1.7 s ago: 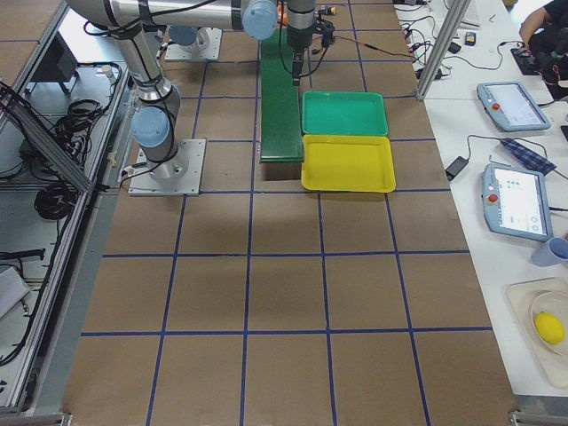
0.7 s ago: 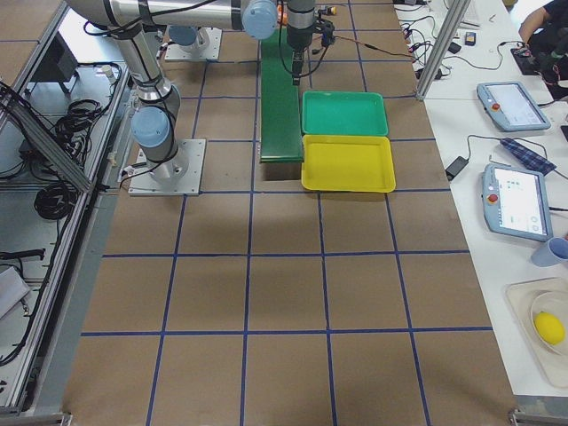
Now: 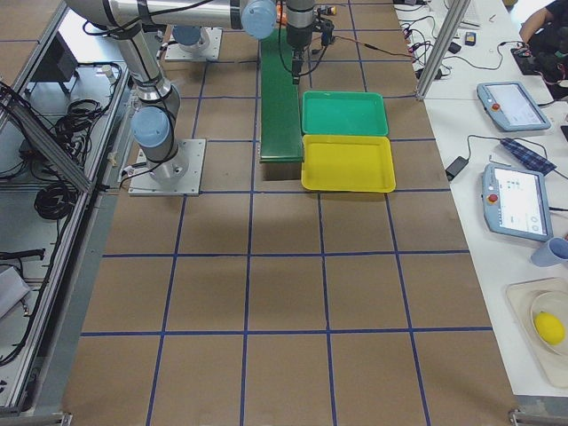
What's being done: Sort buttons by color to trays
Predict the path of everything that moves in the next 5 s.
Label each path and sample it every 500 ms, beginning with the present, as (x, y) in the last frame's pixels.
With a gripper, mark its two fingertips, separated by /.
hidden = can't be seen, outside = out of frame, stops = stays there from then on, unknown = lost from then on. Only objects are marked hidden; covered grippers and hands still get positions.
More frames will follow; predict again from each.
orange cylinder: (281, 15) hidden hidden hidden hidden hidden hidden hidden (278, 37) (277, 40) (277, 42)
robot's left gripper: outside outside (291, 8)/(281, 15) (285, 17)/(276, 23) (285, 19)/(280, 22) (293, 14)/(286, 18) (292, 20)/(283, 23) (286, 33)/(276, 35) (282, 38)/(270, 40) (294, 18)/(275, 22) outside/(275, 0)

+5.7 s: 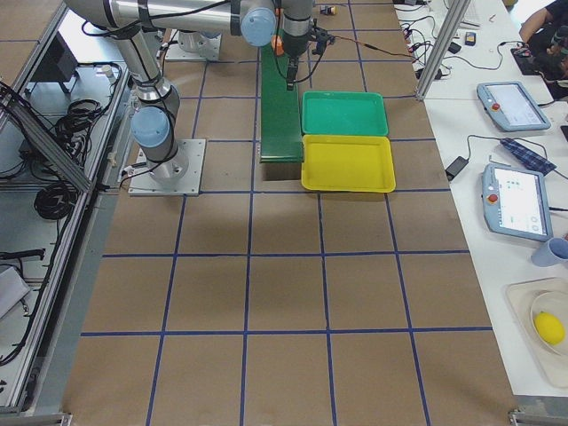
orange cylinder: (278, 46) (278, 48) (278, 50) (278, 53) (278, 55) (278, 58) (278, 61) (278, 64) (278, 67) (278, 70) (278, 73)
robot's left gripper: outside/(276, 1) (274, 7)/(267, 13) (276, 11)/(269, 16) (280, 6)/(274, 10) (293, 12)/(284, 14) (290, 25)/(280, 27) (281, 37)/(271, 39) (291, 26)/(273, 30) outside outside/(308, 1) (327, 1)/(325, 10)

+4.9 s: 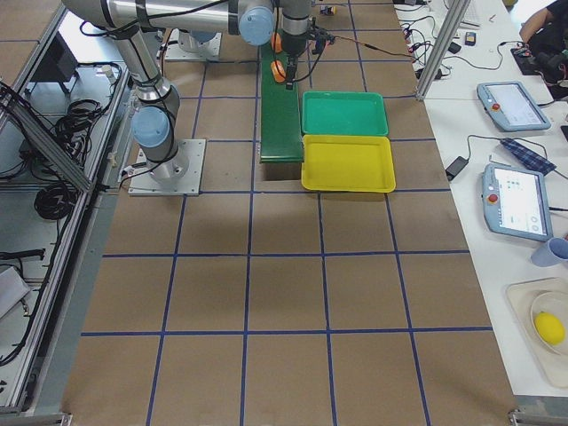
orange cylinder: (278, 72) (278, 75) (278, 78) (278, 81) (278, 84) (279, 86) (279, 89) (279, 93) (280, 96) (280, 99) (280, 102)
orange cylinder: (278, 43) (278, 45) (278, 48) (278, 51) (278, 53) (278, 55) (278, 58) (278, 61) (278, 64) (278, 66) (278, 69)
yellow push button: (328, 11) hidden hidden hidden hidden hidden hidden hidden (278, 43) (278, 46) (278, 49)
robot's left gripper: outside/(324, 6) (327, 7)/(326, 15) (327, 10)/(327, 14) (324, 1)/(321, 4) (302, 6)/(296, 8) (283, 21)/(276, 22) (279, 30)/(269, 31) (289, 18)/(271, 21) outside/(287, 1) outside/(300, 4) outside/(306, 9)

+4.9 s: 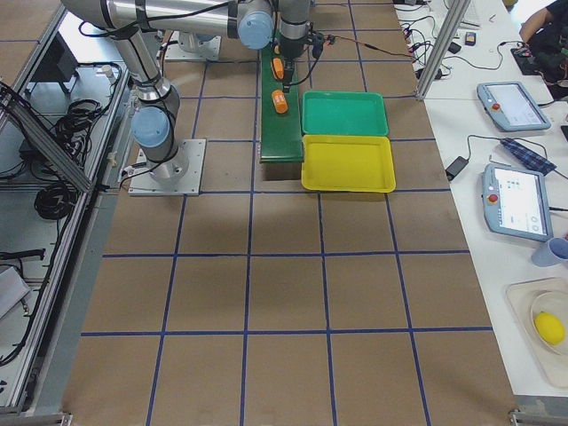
orange cylinder: (280, 101) (280, 104) (280, 108) (280, 111) (280, 114) (280, 118) (280, 122) (280, 126) (280, 129) (280, 133) (280, 138)
orange cylinder: (278, 68) (278, 71) (278, 74) (278, 77) (278, 80) (278, 83) (278, 87) (278, 90) (279, 93) (279, 97) (279, 100)
yellow push button: (278, 48) (278, 50) (278, 52) (278, 55) (278, 58) (278, 61) (279, 64) (279, 67) (279, 70) (280, 73) (280, 76)
robot's left gripper: outside/(305, 8) (300, 3)/(304, 12) (296, 7)/(301, 14) (300, 6)/(302, 10) (297, 9)/(301, 13) (290, 21)/(296, 24) (284, 35)/(291, 38) (279, 39)/(286, 42) (276, 39)/(284, 42) (270, 34)/(285, 39) (285, 17)/(302, 19)
robot's right gripper: (288, 75)/(286, 92) (288, 75)/(286, 92) (292, 74)/(288, 91) (300, 72)/(285, 85) (309, 68)/(289, 80) (312, 72)/(291, 82) stops

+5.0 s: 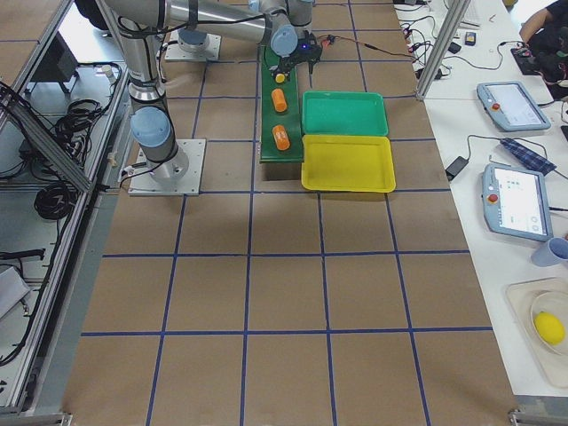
orange cylinder: (280, 138) (281, 141) (281, 145) (282, 151) (287, 167) (292, 183) (284, 194) (274, 201) (265, 207) stops
orange cylinder: (279, 100) (279, 103) (279, 107) (279, 110) (279, 114) (279, 117) (280, 120) (280, 124) (280, 128) (280, 132) (280, 135)
yellow push button: (280, 76) (280, 79) (280, 82) (280, 85) (280, 88) (280, 91) (286, 93) (304, 107) (329, 128) (343, 147) (340, 160)
yellow push button: hidden hidden hidden hidden hidden hidden hidden hidden hidden (284, 17) (280, 32)
robot's left gripper: (285, 17)/(302, 19) outside outside outside outside/(311, 3) (306, 1)/(307, 8) (305, 4)/(305, 7) outside/(305, 0) (294, 3)/(299, 5) (281, 20)/(288, 21) (276, 35)/(283, 36)
robot's right gripper: (310, 74)/(289, 80) (309, 74)/(289, 81) (304, 78)/(285, 84) (299, 79)/(280, 84) (292, 85)/(273, 89) (286, 93)/(272, 95) (288, 94)/(281, 95) (309, 109)/(302, 112) (339, 127)/(332, 130) (346, 149)/(339, 152) (353, 148)/(333, 157)

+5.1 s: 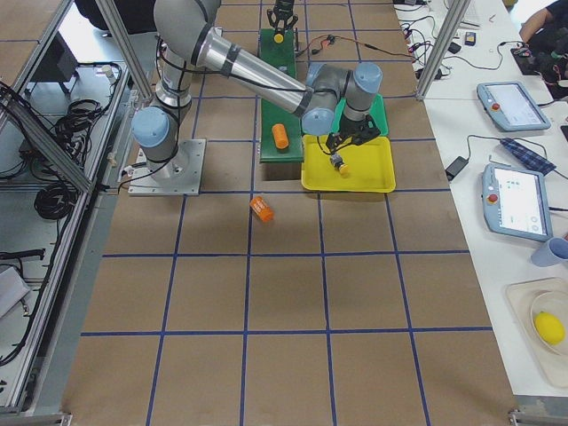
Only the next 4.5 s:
orange cylinder: (280, 136) (280, 139) (280, 143) (280, 147) (280, 150) (280, 155) (281, 164) (283, 180) (285, 196) (286, 197)
green push button: (282, 74) (282, 78) (282, 82) (282, 85) (282, 88) (282, 91) (284, 92) (289, 93) (294, 93) (327, 92)
yellow push button: (279, 35) (279, 42) (279, 48) hidden hidden hidden hidden hidden hidden (280, 67)
robot's left gripper: (275, 37)/(282, 38) (275, 38)/(284, 39) (279, 15)/(298, 18) outside outside outside outside outside/(285, 2) outside outside
robot's right gripper: (353, 143)/(333, 152) (340, 105)/(320, 115) (315, 77)/(295, 84) (304, 77)/(284, 82) (307, 84)/(286, 89) (302, 86)/(282, 90) (298, 89)/(279, 93) (295, 95)/(278, 98) (296, 95)/(289, 96) (327, 89)/(320, 92)

